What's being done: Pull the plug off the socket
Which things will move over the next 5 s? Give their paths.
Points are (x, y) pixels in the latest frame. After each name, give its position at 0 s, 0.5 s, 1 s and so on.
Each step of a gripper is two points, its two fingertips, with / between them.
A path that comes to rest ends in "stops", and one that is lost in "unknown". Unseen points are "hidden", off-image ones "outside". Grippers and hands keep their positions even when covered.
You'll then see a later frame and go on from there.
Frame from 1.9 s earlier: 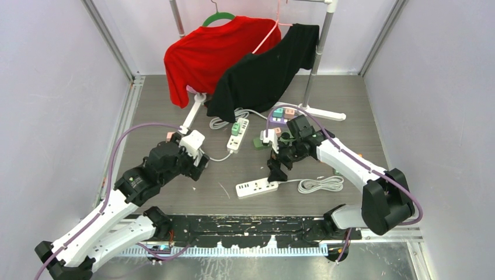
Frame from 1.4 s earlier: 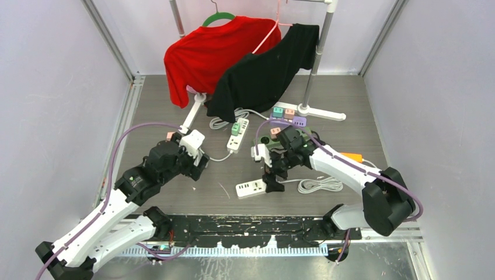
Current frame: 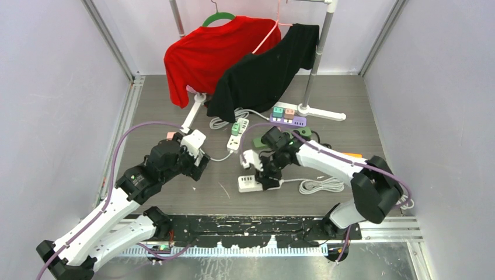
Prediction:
white power strip: (259, 183) (288, 149) (312, 123) (340, 97) (374, 63) (362, 86) (338, 106) (329, 109) stops
robot's left gripper: (189, 149)/(206, 163) (190, 150)/(207, 164) (191, 150)/(208, 165) (191, 150)/(209, 165) (191, 150)/(208, 165) (191, 150)/(209, 165) (192, 150)/(209, 165) (192, 150)/(209, 165) (194, 151)/(211, 166) (204, 143)/(220, 160) (216, 139)/(231, 157)
robot's right gripper: (264, 188)/(262, 176) (292, 155)/(295, 143) (308, 133)/(317, 125) (335, 103)/(348, 95) (371, 69)/(388, 64) (356, 91)/(368, 88) (327, 111)/(338, 110) (324, 110)/(340, 110) (330, 106)/(346, 105) (313, 133)/(326, 123) (328, 152)/(334, 135)

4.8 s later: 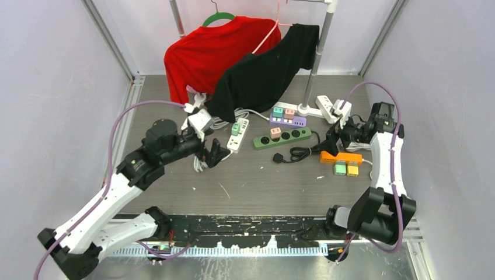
orange power strip: (341, 158) (341, 158) (341, 158) (336, 161) (310, 163) (285, 171) (265, 178) stops
green cube plug: (340, 169) (340, 169) (340, 169) (334, 172) (309, 175) (284, 182) (263, 189) stops
yellow cube plug: (353, 169) (353, 169) (353, 169) (347, 174) (320, 178) (296, 184) (275, 190) stops
robot's left gripper: (214, 132)/(230, 150) (216, 138)/(230, 157) (216, 137)/(230, 155) (216, 137)/(230, 156) (215, 136)/(229, 155) (207, 133)/(223, 152) (209, 133)/(224, 154) (231, 140)/(243, 152) (244, 172)/(252, 194) (246, 166)/(251, 188) (256, 173)/(256, 179)
robot's right gripper: (319, 145)/(329, 129) (330, 157)/(334, 141) (329, 161)/(332, 150) (329, 166)/(330, 160) (301, 165)/(300, 159) (258, 178)/(259, 172) (258, 178)/(260, 166) (279, 172)/(276, 157) (281, 175)/(277, 159) stops

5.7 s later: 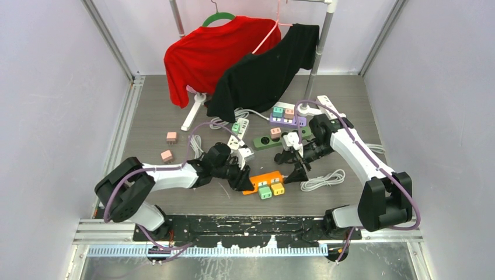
orange power strip: (263, 183) (265, 183) (268, 183) (270, 187) stops
green cube plug: (265, 192) (268, 187) (270, 182) (271, 185) stops
robot's left gripper: (251, 183)/(253, 187) (258, 188)/(260, 187) (259, 188)/(261, 186) (254, 190)/(260, 186) (235, 177)/(249, 183) (220, 171)/(231, 185) (236, 186)/(243, 208) (251, 183)/(259, 205) (258, 185)/(265, 201) stops
robot's right gripper: (284, 182)/(277, 164) (282, 188)/(275, 169) (276, 191)/(269, 176) (274, 187)/(271, 181) (276, 190)/(272, 184) (276, 190)/(273, 184) (278, 192)/(273, 182) (278, 194)/(272, 182) (277, 194)/(271, 182) (275, 191)/(271, 184) (273, 191)/(269, 185)

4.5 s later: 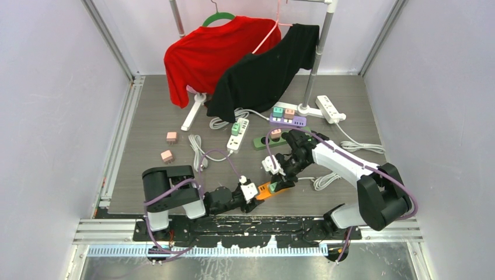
green cube plug: (274, 187) (274, 187) (275, 187) (274, 186) (275, 186) (275, 185) (275, 184) (274, 179) (271, 166) (267, 156) (266, 157)
robot's left gripper: (259, 188)/(264, 199) (259, 188)/(264, 199) (259, 189)/(264, 199) (259, 188)/(264, 198) (259, 188)/(264, 198) (261, 187)/(266, 197) (261, 186)/(266, 197) (261, 186)/(266, 196) (250, 183)/(260, 199) (239, 165)/(255, 180) (251, 155)/(269, 167)
robot's right gripper: (274, 191)/(271, 184) (273, 191)/(269, 185) (274, 191)/(270, 185) (273, 189)/(270, 183) (275, 189)/(271, 183) (274, 189)/(271, 182) (275, 187)/(272, 181) (275, 184)/(272, 177) (270, 164)/(270, 159) (266, 151)/(268, 151) (265, 151)/(267, 152)

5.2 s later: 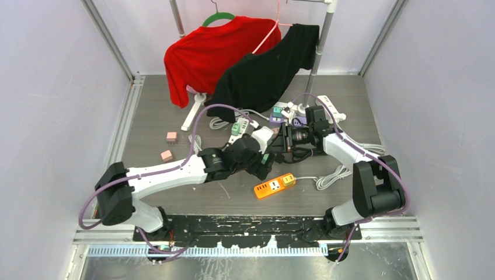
green cube plug: (266, 157) hidden hidden hidden hidden hidden hidden (179, 153) (178, 152) hidden (178, 152)
robot's left gripper: (254, 156)/(271, 169) (260, 159)/(269, 166) (260, 158)/(268, 164) (247, 167)/(255, 173) (202, 158)/(211, 158) (182, 159)/(190, 154) (177, 159)/(185, 153) (173, 158)/(186, 148) (193, 152)/(203, 145) (234, 166)/(241, 172) (243, 174)/(252, 190)
robot's right gripper: (265, 151)/(267, 152) (265, 151)/(267, 152) (265, 151)/(267, 152) (263, 152)/(269, 152) (264, 153)/(270, 152) (264, 153)/(270, 152) (264, 153)/(271, 152) (265, 154)/(271, 152) (274, 154)/(280, 144) (286, 170)/(285, 151) (290, 181)/(286, 159)

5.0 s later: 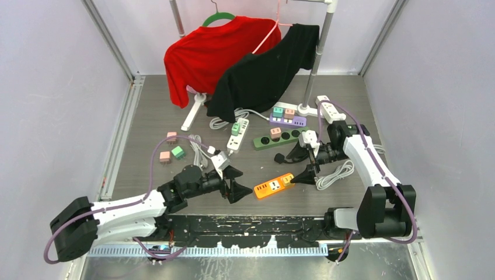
yellow cube plug: (288, 180) (288, 180) (288, 180) (288, 180) (288, 180) (288, 180) (288, 179) (287, 179) (287, 178) (284, 175) (279, 168)
robot's left gripper: (243, 173)/(252, 189) (243, 172)/(253, 191) (244, 173)/(253, 193) (260, 174)/(266, 196) (268, 177)/(272, 196) (269, 183)/(271, 194) (267, 180)/(270, 191) (266, 181)/(270, 192) (266, 181)/(269, 191) (265, 180)/(268, 191) (260, 174)/(268, 192)
robot's right gripper: (290, 180)/(286, 158) (290, 188)/(284, 171) (288, 187)/(284, 176) (287, 185)/(285, 178) (287, 185)/(285, 178) (286, 186)/(284, 179) (288, 183)/(285, 176) (284, 183)/(281, 176) (286, 184)/(283, 177) (283, 180)/(281, 173) (279, 168)/(279, 163)

